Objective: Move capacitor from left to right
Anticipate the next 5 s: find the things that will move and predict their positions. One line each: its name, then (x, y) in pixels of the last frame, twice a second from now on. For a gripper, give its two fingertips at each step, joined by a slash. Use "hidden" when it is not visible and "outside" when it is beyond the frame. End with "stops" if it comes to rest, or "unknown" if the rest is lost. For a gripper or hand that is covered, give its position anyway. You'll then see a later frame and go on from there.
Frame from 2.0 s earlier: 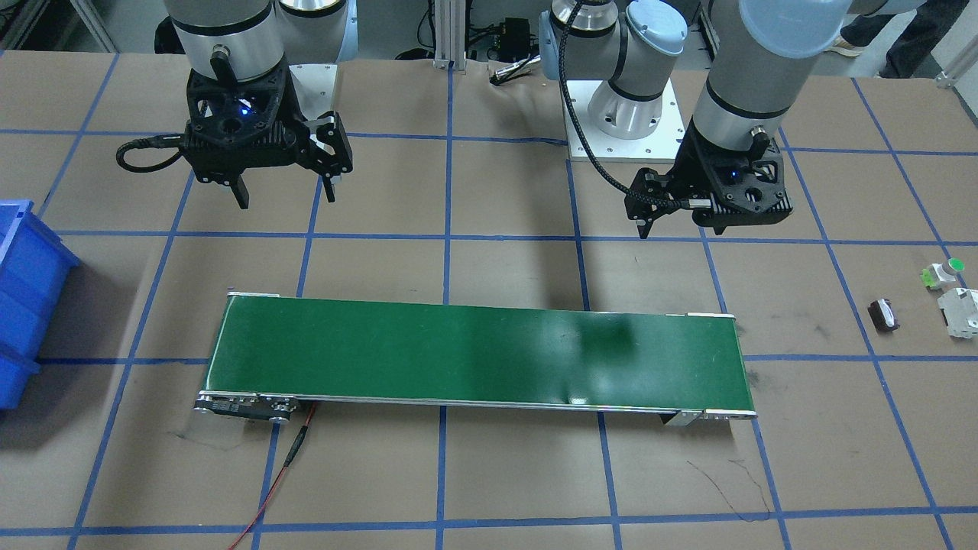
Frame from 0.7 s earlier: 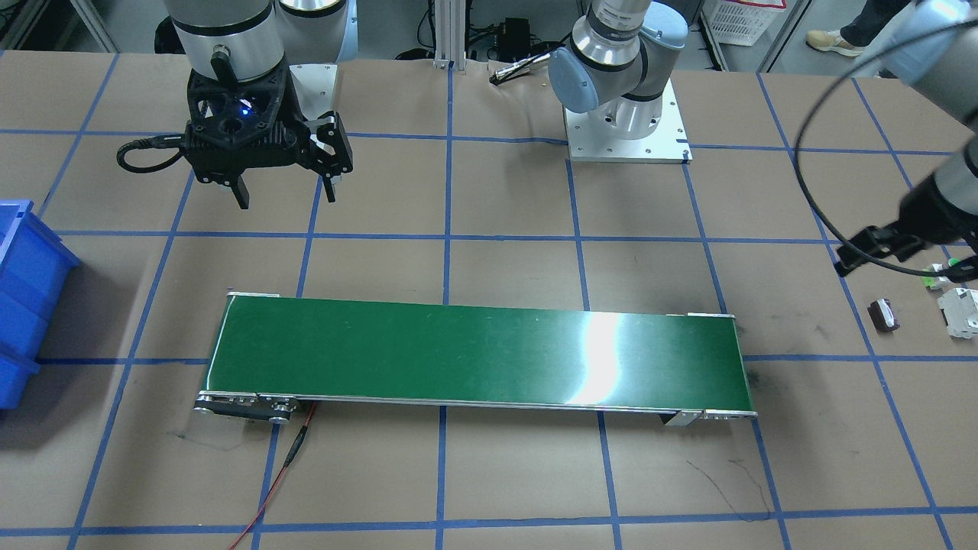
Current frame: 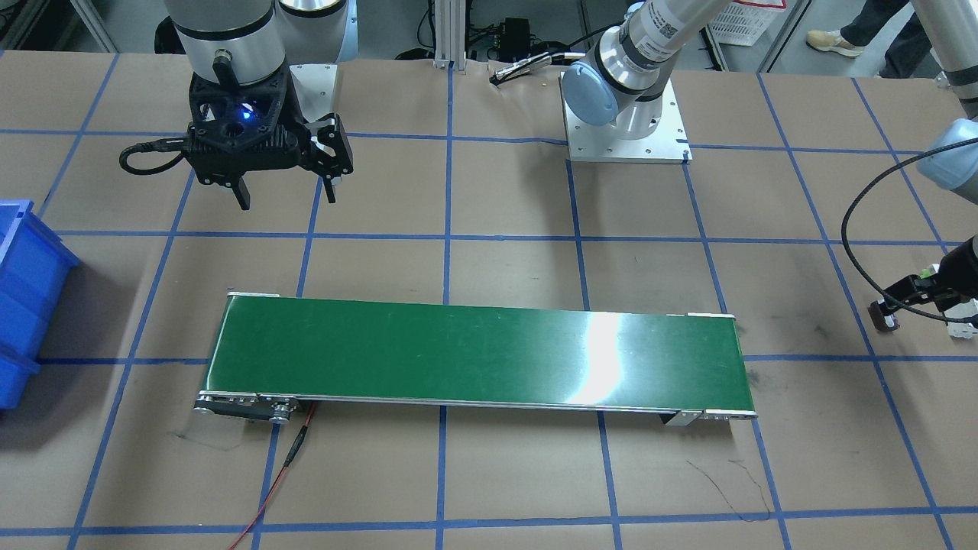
small black capacitor: (883, 315) (883, 315) (883, 315) (883, 315) (869, 318) (851, 322) (830, 327) (779, 340) (728, 354) (700, 359) (676, 362)
robot's left gripper: (933, 307)/(883, 311) (920, 311)/(872, 313) (906, 316)/(861, 318) (894, 318)/(863, 318) (898, 306)/(880, 305) (877, 313)/(855, 310) (766, 345)/(744, 340) (738, 362)/(717, 358) (734, 368)/(713, 365) (758, 347)/(705, 343) (761, 278)/(691, 273)

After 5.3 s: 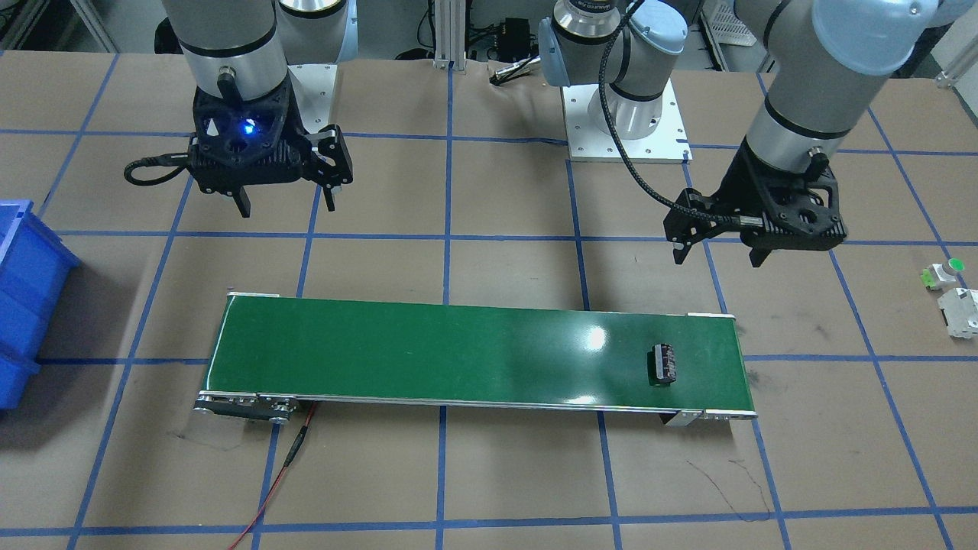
small black capacitor: (662, 364) (631, 362) (600, 361) (567, 360) (533, 358) (499, 357) (467, 355) (438, 354) (406, 352) (371, 350) (342, 350)
robot's right gripper: (331, 216)/(255, 222) (349, 302)/(280, 308) (358, 354)/(291, 361) (358, 359)/(292, 366) (353, 356)/(288, 362) (338, 356)/(280, 362) (330, 356)/(275, 364) stops

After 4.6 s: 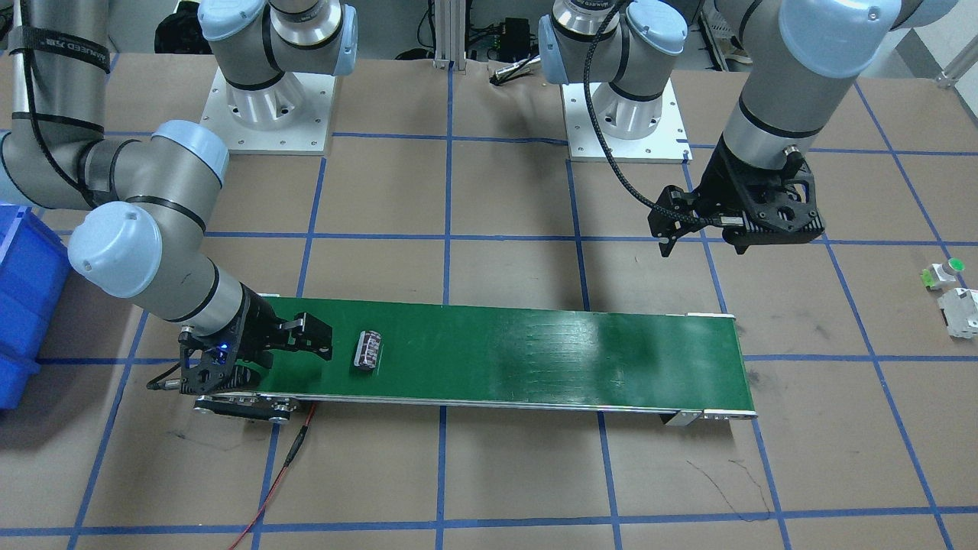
small black capacitor: (367, 350) (338, 350) (310, 350) (293, 349) (287, 347) hidden hidden hidden hidden hidden hidden
robot's left gripper: (733, 249)/(666, 252) (732, 249)/(665, 252) (732, 249)/(665, 252) (732, 250)/(664, 252) (732, 250)/(664, 252) (732, 251)/(664, 253) (731, 251)/(664, 253) (729, 251)/(662, 253) (696, 253)/(630, 249) stops
robot's right gripper: (329, 355)/(275, 363) (329, 355)/(275, 363) (330, 355)/(275, 362) (318, 356)/(269, 361) (301, 358)/(280, 360) (261, 364)/(237, 366) (114, 367)/(84, 370) outside outside outside outside

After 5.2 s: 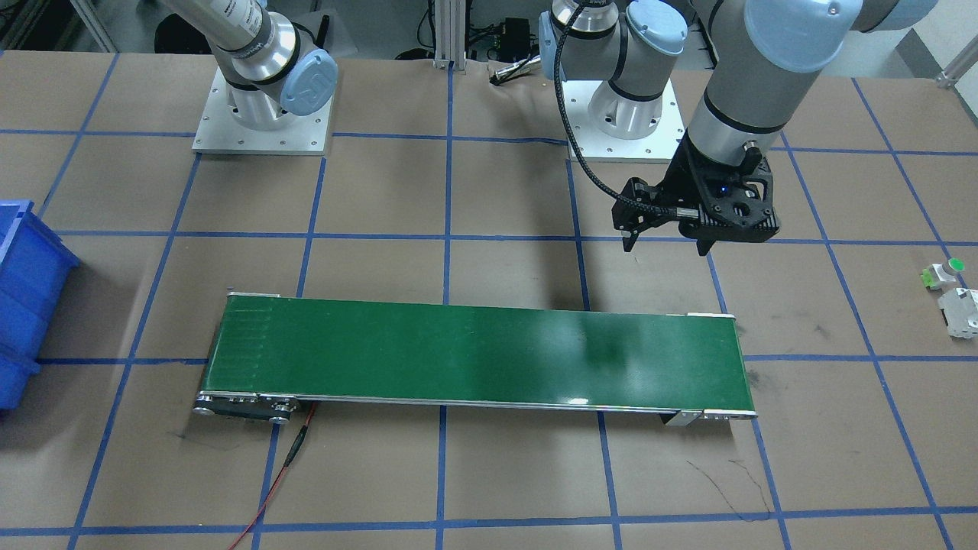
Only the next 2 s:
robot's right gripper: outside outside (39, 236)/outside (227, 224)/(145, 229) (305, 216)/(227, 217)

